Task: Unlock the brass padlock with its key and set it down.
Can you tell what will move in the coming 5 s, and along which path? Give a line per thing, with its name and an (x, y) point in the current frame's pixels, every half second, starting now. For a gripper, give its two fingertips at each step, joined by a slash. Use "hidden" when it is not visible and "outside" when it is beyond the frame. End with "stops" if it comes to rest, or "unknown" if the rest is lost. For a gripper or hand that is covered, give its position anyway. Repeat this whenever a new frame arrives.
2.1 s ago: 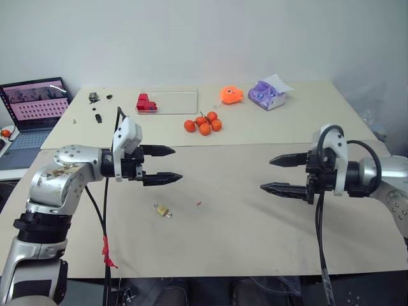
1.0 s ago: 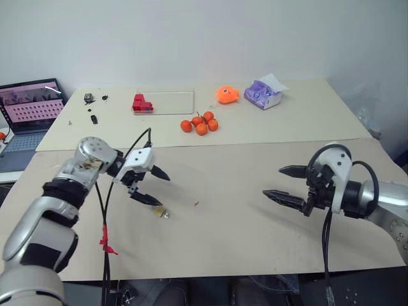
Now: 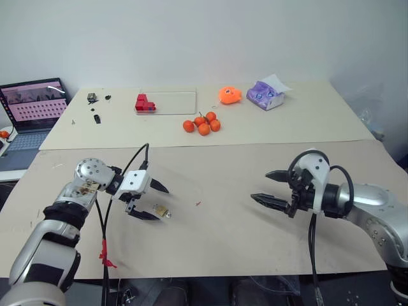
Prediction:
brass padlock: (160, 209) (160, 212) (164, 212) (187, 196) (208, 168) (216, 172) (221, 178) (222, 181) (224, 178) (226, 175) (226, 174)
small silver key: (168, 215) (168, 216) (173, 215) (196, 198) (217, 167) (226, 173) (232, 179) (233, 182) (234, 179) (236, 175) (236, 174)
left gripper: (169, 193)/(160, 219) (168, 204)/(161, 221) (170, 211)/(166, 218) (191, 194)/(189, 202) (212, 166)/(210, 174) (220, 171)/(218, 178) (225, 177)/(223, 184) (226, 180)/(224, 187) (227, 177)/(226, 185) (229, 173)/(228, 181) (229, 173)/(228, 181)
right gripper: (265, 175)/(250, 195) (269, 172)/(253, 193) (269, 170)/(253, 191) (261, 165)/(248, 190) (243, 153)/(240, 187) (230, 164)/(230, 193) (233, 159)/(231, 168) (233, 168)/(231, 177) (246, 170)/(244, 180) (236, 171)/(234, 181) (237, 169)/(235, 179)

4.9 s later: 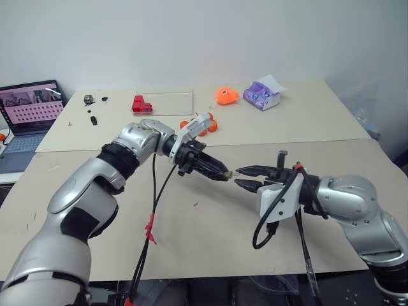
brass padlock: (226, 174) (227, 176) (228, 176) (229, 176) (229, 176) (232, 175) (233, 175) (233, 173) (232, 175) (231, 177) (233, 178)
small silver key: (236, 174) (238, 176) (238, 176) (239, 177) (240, 176) (241, 176) (242, 178) (243, 177) (243, 179) stops
left gripper: (229, 173)/(228, 180) (231, 175)/(229, 182) (231, 174)/(230, 182) (232, 174)/(231, 182) (232, 174)/(231, 182) (235, 173)/(233, 182) (239, 172)/(235, 183) (239, 170)/(234, 181) (238, 172)/(233, 183) (237, 174)/(233, 185) (238, 175)/(234, 186)
right gripper: (236, 170)/(234, 180) (242, 163)/(240, 173) (241, 165)/(239, 176) (238, 169)/(236, 179) (238, 172)/(236, 178) (240, 174)/(239, 178) (239, 175)/(238, 178) (241, 178)/(240, 182) (243, 178)/(242, 187) (245, 174)/(244, 190) (244, 171)/(242, 186)

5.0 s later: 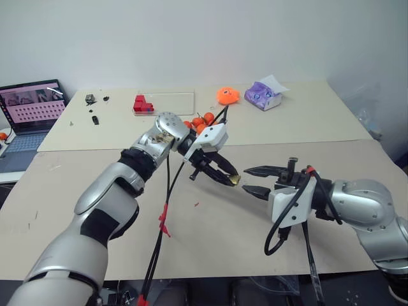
small silver key: (244, 182) (244, 181) (241, 180) (241, 180) (242, 179) (245, 176) (247, 174) (246, 177) (244, 183) (245, 186) (247, 186)
right gripper: (244, 171)/(242, 186) (243, 172)/(241, 187) (242, 171)/(241, 186) (240, 172)/(239, 187) (241, 172)/(240, 187) (242, 172)/(241, 187) (243, 173)/(241, 187) (244, 172)/(244, 194) (246, 173)/(245, 193) (242, 172)/(240, 191) (235, 173)/(234, 187)

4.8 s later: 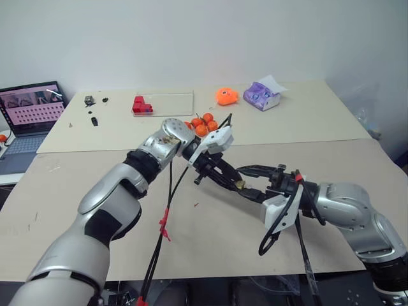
brass padlock: (237, 184) (235, 182) (235, 182) (234, 182) (239, 171) (241, 168) (241, 169) (241, 165) (240, 162) (242, 164) (247, 168)
small silver key: (247, 187) (245, 185) (245, 185) (245, 185) (250, 175) (252, 171) (251, 173) (252, 168) (252, 166) (254, 168) (258, 171)
left gripper: (242, 180)/(238, 191) (242, 178)/(238, 189) (242, 178)/(238, 189) (245, 171)/(237, 189) (230, 166)/(227, 174) (232, 167)/(232, 170) (239, 166)/(238, 169) (239, 164)/(239, 167) (240, 165)/(239, 168) (238, 166)/(238, 169) (235, 167)/(235, 169)
right gripper: (236, 170)/(235, 189) (234, 178)/(234, 185) (234, 178)/(234, 185) (234, 178)/(234, 185) (241, 167)/(240, 175) (243, 163)/(242, 172) (242, 164)/(241, 173) (243, 160)/(242, 169) (243, 157)/(242, 167) (245, 160)/(244, 169) (248, 164)/(247, 172)

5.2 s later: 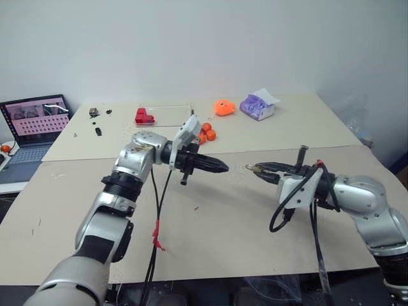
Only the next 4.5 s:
brass padlock: (254, 168) (259, 152) (239, 180) (220, 190) (212, 198) (212, 202) (212, 205) (215, 205) (217, 205) (226, 206)
small silver key: (265, 171) (270, 156) (249, 182) (230, 192) (221, 201) (221, 204) (222, 208) (224, 208) (227, 208) (236, 208)
left gripper: (229, 168)/(228, 170) (207, 144)/(207, 147) (189, 158)/(191, 164) (176, 164)/(179, 185) (172, 165)/(177, 188) (171, 163)/(177, 186) (170, 161)/(177, 185) (159, 136)/(178, 150) (145, 137)/(171, 142) (144, 144)/(171, 147)
right gripper: (255, 164)/(253, 172) (261, 149)/(258, 156) (240, 176)/(238, 184) (220, 186)/(222, 194) (225, 192)/(228, 204) (247, 192)/(249, 211) (270, 192)/(270, 219) (282, 177)/(267, 192) (303, 157)/(278, 159) (305, 156)/(282, 158)

